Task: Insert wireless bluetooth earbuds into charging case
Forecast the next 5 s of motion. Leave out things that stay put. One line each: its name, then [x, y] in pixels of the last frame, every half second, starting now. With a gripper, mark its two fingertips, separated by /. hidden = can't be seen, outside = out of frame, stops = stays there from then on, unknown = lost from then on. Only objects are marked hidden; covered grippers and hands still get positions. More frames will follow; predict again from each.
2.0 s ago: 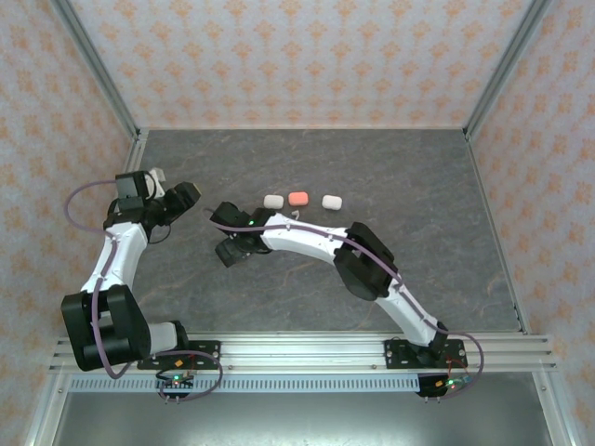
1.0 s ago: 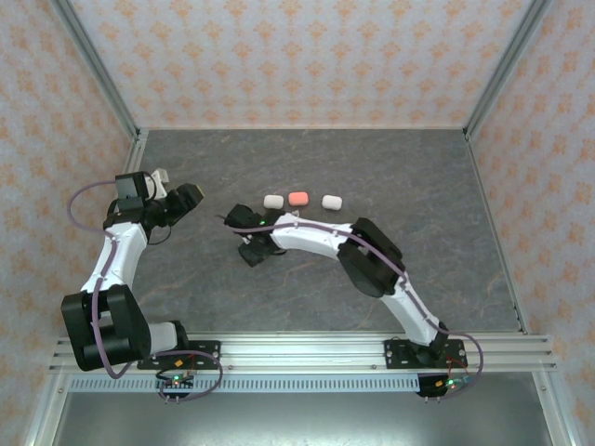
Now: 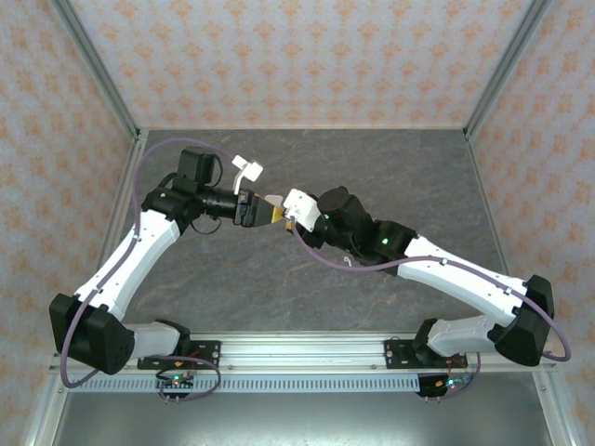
white charging case: [287, 216] [286, 216] [290, 216] [286, 205] [285, 200] [286, 198] [287, 196] [286, 198] [281, 205] [276, 212] [276, 212]
robot's left gripper: [277, 210]/[283, 215] [285, 212]/[290, 216] [288, 213]/[290, 215] [278, 202]/[281, 206] [280, 197]/[283, 202] [282, 196]/[284, 202] [281, 194]/[284, 199] [284, 197]/[287, 203] [276, 211]/[279, 217] [272, 215]/[275, 220] [272, 214]/[275, 220]
robot's right gripper: [289, 223]/[295, 207] [287, 225]/[293, 209] [289, 230]/[298, 206] [313, 222]/[329, 193] [301, 210]/[314, 186] [298, 198]/[310, 179] [293, 185]/[307, 168] [301, 183]/[316, 169] [333, 212]/[351, 209] [331, 256]/[346, 250] [337, 261]/[348, 255]

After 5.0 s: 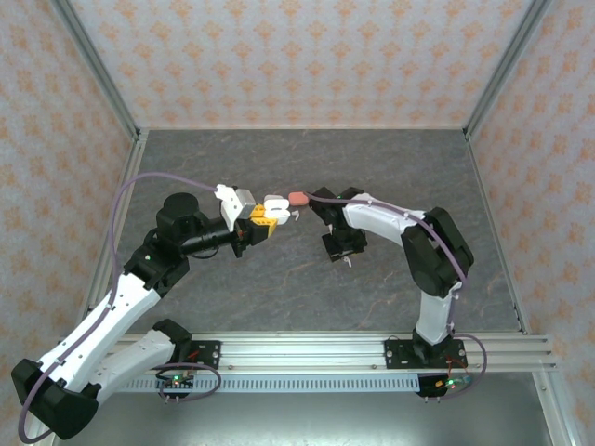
white charging case: [276, 212] [276, 212] [276, 212] [278, 209] [284, 201] [286, 200] [286, 200] [284, 199] [281, 198] stops
white earbud: [348, 261] [348, 261] [344, 251] [332, 232] [306, 200] [283, 195] [279, 196] [277, 197] stops
robot's left gripper: [272, 214]/[275, 220] [272, 215]/[275, 220] [272, 215]/[275, 220] [273, 210]/[276, 216] [281, 203]/[284, 208] [284, 202]/[286, 207] [284, 202]/[286, 207] [285, 202]/[287, 207] [281, 202]/[283, 207] [275, 200]/[278, 204] [276, 200]/[279, 204]
robot's right gripper: [337, 261]/[348, 255] [340, 262]/[347, 259] [343, 260]/[346, 258] [329, 219]/[332, 218] [311, 196]/[312, 193] [286, 197]/[287, 194] [282, 201]/[283, 197] [284, 207]/[286, 201] [301, 190]/[312, 174] [290, 200]/[310, 182] [280, 205]/[299, 186]

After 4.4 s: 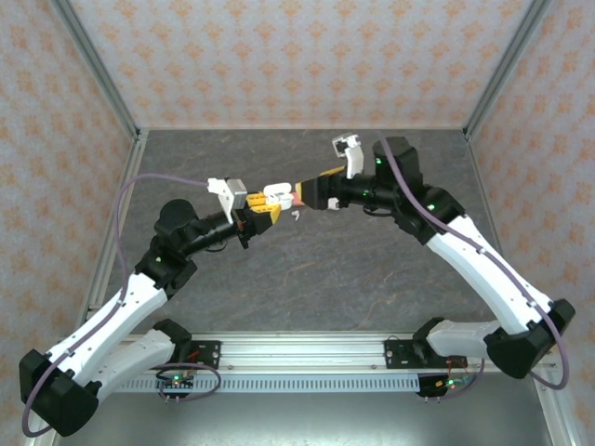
white charging case: [278, 197] [279, 197] [279, 197] [280, 197] [280, 198] [279, 198] [276, 197] [265, 200] stops
white earbud: [273, 200] [273, 199] [273, 199] [273, 199] [273, 200] [273, 200] [270, 201] [259, 205] stops
robot's left gripper: [275, 200]/[278, 205] [276, 200]/[279, 204] [277, 200]/[280, 205] [277, 200]/[280, 205] [277, 201]/[280, 205] [277, 200]/[280, 205] [274, 200]/[277, 205] [260, 205]/[264, 211] stops
robot's right gripper: [297, 194]/[317, 177] [280, 205]/[299, 186] [281, 204]/[301, 185] [280, 204]/[298, 184] [281, 204]/[300, 186] [280, 199]/[301, 182] [304, 180]/[326, 169] [301, 197]/[322, 195] [298, 202]/[318, 199] [297, 200]/[317, 197] [286, 205]/[302, 200]

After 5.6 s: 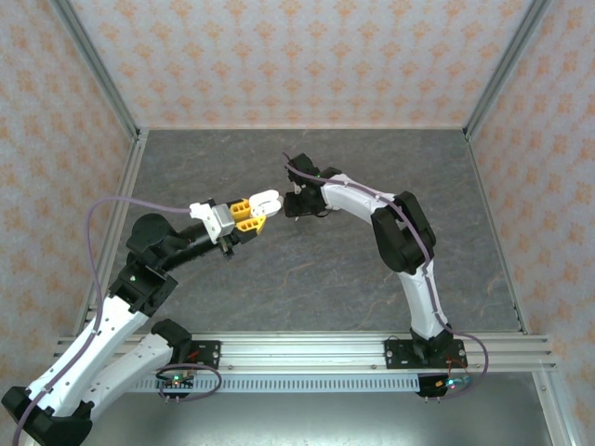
white charging case: [265, 203] [265, 204] [265, 204] [264, 207] [274, 198] [288, 196] [292, 197] stops
white earbud: [259, 209] [259, 209] [259, 209] [258, 212] [269, 202] [282, 199] [286, 199] stops
white earbud: [296, 215] hidden hidden hidden [324, 189] [316, 186] [305, 184] [299, 184] [300, 185] [300, 187] [299, 194]
robot's left gripper: [260, 208]/[263, 215] [260, 208]/[263, 215] [260, 208]/[263, 215] [259, 211]/[262, 218] [269, 200]/[272, 205] [287, 198]/[290, 203] stops
robot's right gripper: [288, 213]/[299, 210] [291, 217]/[299, 215] [291, 216]/[296, 214] [299, 220]/[303, 218] [319, 200]/[322, 197] [319, 192]/[322, 188] [304, 192]/[306, 188] [300, 192]/[302, 188] [300, 194]/[302, 189] [300, 196]/[304, 189] [298, 199]/[305, 186]

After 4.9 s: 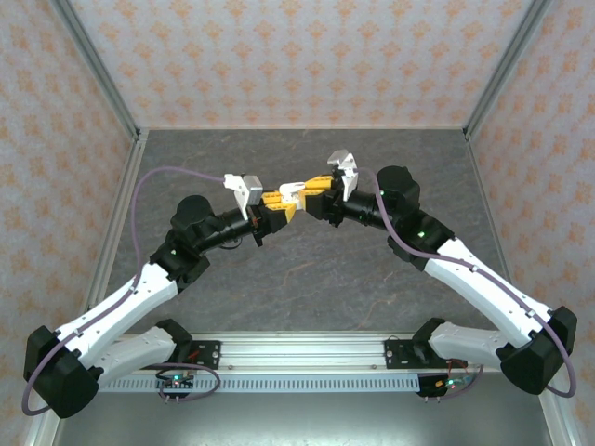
white charging case: [293, 196] [296, 198] [296, 198] [296, 198] [296, 198] [296, 198] [296, 198] [298, 200] [301, 212] [308, 220] [310, 221]
white earbud: [287, 198] [289, 201] [290, 201] [290, 202] [291, 203] [291, 203] [291, 203] [292, 205] [295, 216] [302, 222] [303, 224]
white earbud: [298, 193] [301, 198] [301, 198] [300, 199] [299, 199] [299, 199] [300, 199] [303, 202] [307, 215] [314, 222] [316, 224]
robot's left gripper: [291, 199]/[294, 203] [293, 201]/[295, 206] [294, 202]/[297, 208] [293, 200]/[297, 206] [293, 200]/[296, 206] [293, 200]/[296, 206] [293, 200]/[297, 206] [293, 201]/[297, 206] [295, 213]/[298, 219] [304, 221]/[306, 227] [305, 224]/[307, 230]
robot's right gripper: [299, 197]/[304, 188] [308, 187]/[324, 168] [310, 186]/[329, 171] [306, 191]/[320, 182] [301, 194]/[311, 188] [302, 196]/[311, 190] [302, 198]/[309, 194] [308, 200]/[310, 198] [328, 203]/[330, 199] [324, 216]/[325, 211] [322, 219]/[322, 214]

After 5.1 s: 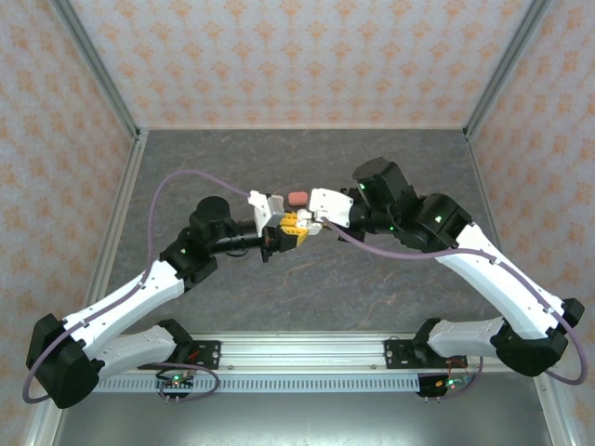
robot's right gripper: [321, 220]/[321, 215] [319, 226]/[319, 221] [316, 229]/[316, 223] [315, 233]/[315, 219] [332, 240]/[341, 194] [314, 244]/[317, 204] [314, 244]/[314, 210] [318, 247]/[317, 216] [321, 248]/[323, 206] [311, 247]/[312, 212] [320, 246]/[328, 203]

